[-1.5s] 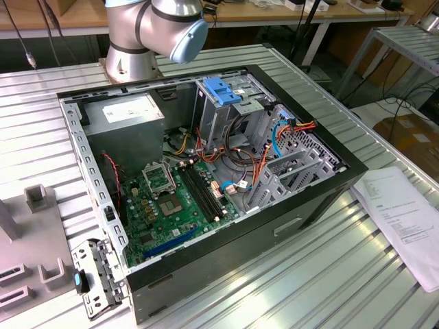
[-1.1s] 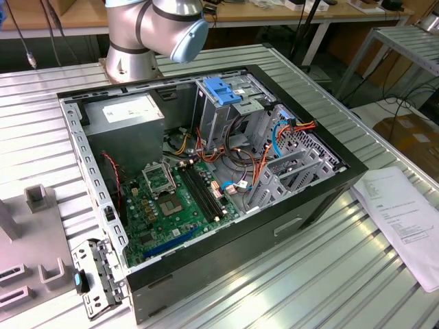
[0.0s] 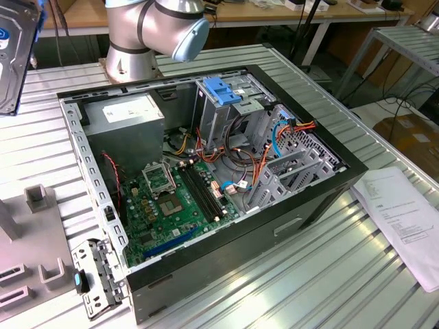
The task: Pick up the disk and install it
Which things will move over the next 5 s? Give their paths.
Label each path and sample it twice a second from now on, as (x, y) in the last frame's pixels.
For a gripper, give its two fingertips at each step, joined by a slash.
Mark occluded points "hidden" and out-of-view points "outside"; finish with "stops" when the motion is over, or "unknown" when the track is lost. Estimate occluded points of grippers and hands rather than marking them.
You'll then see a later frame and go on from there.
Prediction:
hard disk in blue caddy: (5, 52) (18, 51) (30, 50) (43, 48) (55, 47) (71, 46) (89, 44) (106, 42) (124, 40) (142, 38) (148, 37)
gripper: outside outside outside (19, 1)/(23, 14) (40, 0)/(45, 13) outside/(68, 11) outside/(90, 10) outside/(114, 9) outside/(128, 9) outside/(145, 8) outside/(150, 8)

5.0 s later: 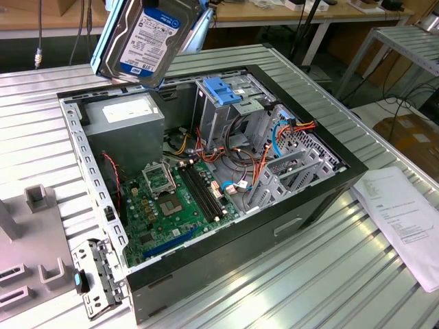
hard disk in blue caddy: (148, 37) (149, 37) (149, 38) (150, 40) (151, 41) (152, 42) (154, 43) (156, 46) (160, 51) (170, 59) (185, 64)
gripper: outside/(150, 8) outside/(150, 8) outside/(151, 8) outside/(152, 10) (145, 1)/(153, 11) (146, 2)/(154, 12) (148, 3)/(156, 14) (150, 6)/(159, 17) (154, 10)/(162, 20) (163, 20)/(172, 31) (179, 28)/(189, 41)

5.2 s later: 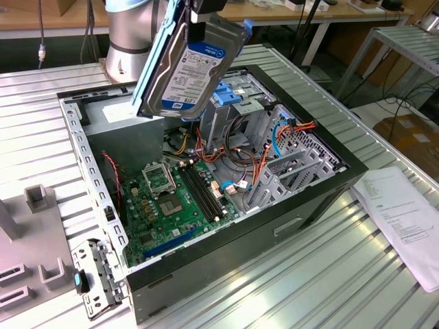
hard disk in blue caddy: (191, 66) (201, 66) (212, 65) (223, 65) (232, 69) (240, 75) (249, 82) (257, 89) (265, 95) (276, 97) (281, 98)
gripper: (185, 29)/(195, 42) (192, 30)/(203, 43) (203, 31)/(214, 43) (214, 30)/(226, 43) (218, 32)/(230, 44) (225, 38)/(237, 51) (235, 51)/(248, 65) (247, 61)/(261, 76) (258, 63)/(272, 77) (269, 65)/(283, 79) (274, 66)/(288, 80)

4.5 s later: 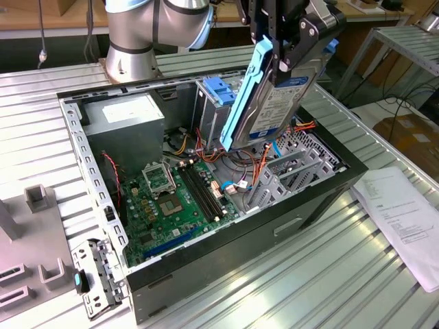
hard disk in blue caddy: (276, 97) (281, 98) (286, 99) (292, 99) (298, 104) (303, 109) (308, 114) (311, 118) (311, 122) (310, 127) (309, 129)
gripper: (269, 65)/(283, 79) (274, 66)/(288, 80) (280, 67)/(294, 81) (286, 69)/(300, 82) (293, 75)/(307, 88) (301, 80)/(315, 93) (306, 84)/(320, 96) (312, 88)/(325, 100) (314, 94)/(327, 106) (313, 98)/(326, 110) (312, 100)/(325, 112)

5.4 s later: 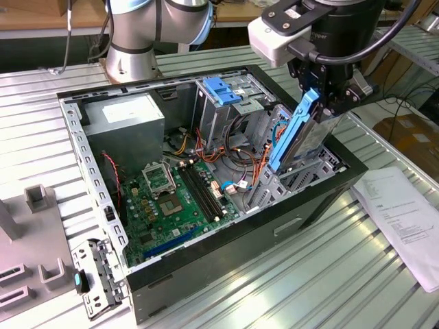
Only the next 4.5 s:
hard disk in blue caddy: (308, 131) (302, 142) (296, 153) (291, 164) (285, 175) (283, 179) stops
gripper: (311, 102)/(324, 114) (310, 105)/(323, 117) (309, 107)/(322, 119) (309, 108)/(321, 119) (309, 107)/(322, 120) (307, 105)/(323, 121) (313, 115)/(315, 117) (313, 118)/(314, 118) (318, 117)/(318, 117) (318, 117)/(318, 117)

